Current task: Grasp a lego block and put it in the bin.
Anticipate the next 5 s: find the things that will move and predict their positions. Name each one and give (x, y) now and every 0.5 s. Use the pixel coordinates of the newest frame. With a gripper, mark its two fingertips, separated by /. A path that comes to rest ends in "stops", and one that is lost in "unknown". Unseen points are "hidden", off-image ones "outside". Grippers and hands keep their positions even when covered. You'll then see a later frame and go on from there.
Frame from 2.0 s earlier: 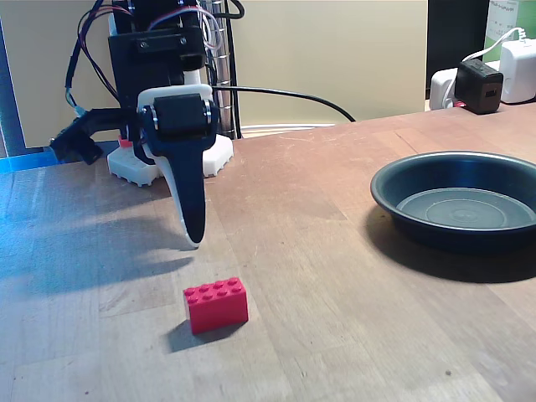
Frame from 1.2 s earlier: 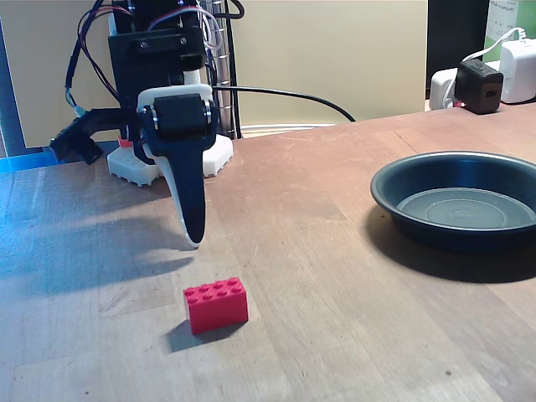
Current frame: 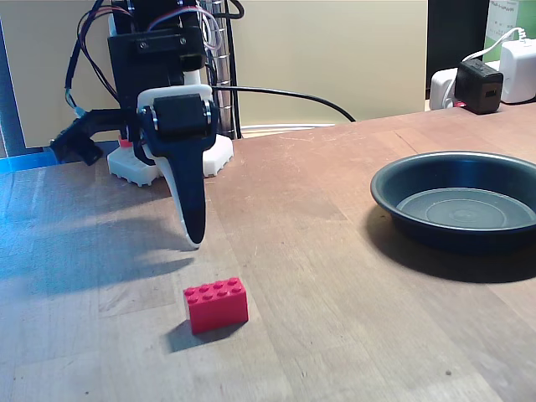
red lego block: (216, 306) (216, 306) (216, 306) (216, 306) (216, 306) (216, 306) (216, 306) (215, 305) (211, 301) (221, 272) (263, 221)
black and white gripper: (194, 246)/(197, 242) (191, 242)/(193, 239) (190, 196)/(196, 198) (195, 208)/(203, 212) (202, 234)/(213, 240) (198, 249)/(219, 263) (195, 264)/(225, 286) (201, 282)/(234, 310) (205, 292)/(234, 320) (217, 269)/(238, 288) (257, 219)/(279, 236)

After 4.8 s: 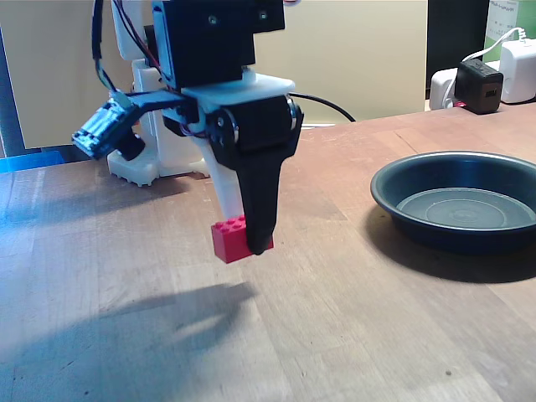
red lego block: (242, 237) (295, 198) (348, 159) (404, 150) (454, 163) (470, 181) (482, 200) (457, 181) (461, 190) (473, 203) (473, 203)
black and white gripper: (236, 234)/(258, 253) (289, 195)/(310, 211) (342, 155)/(362, 168) (398, 146)/(419, 158) (449, 159)/(470, 172) (462, 175)/(487, 190) (464, 183)/(498, 195) (447, 166)/(472, 174) (438, 158)/(466, 167) (419, 149)/(440, 154) (361, 160)/(372, 161)

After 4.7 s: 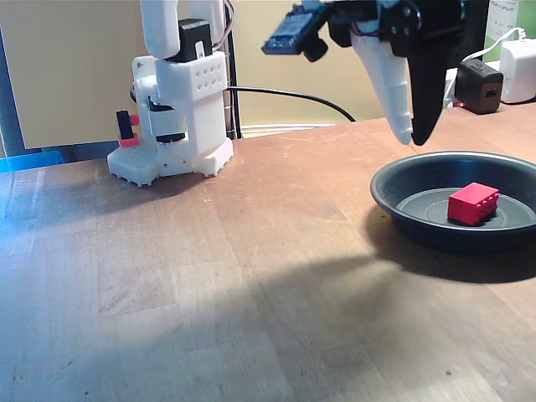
black and white gripper: (406, 142)/(419, 144) (331, 172)/(341, 173) (256, 202)/(264, 202) (181, 232)/(186, 230) (185, 248)/(190, 245) (184, 243)/(189, 239) (184, 243)/(189, 239) (189, 249)/(194, 244) stops

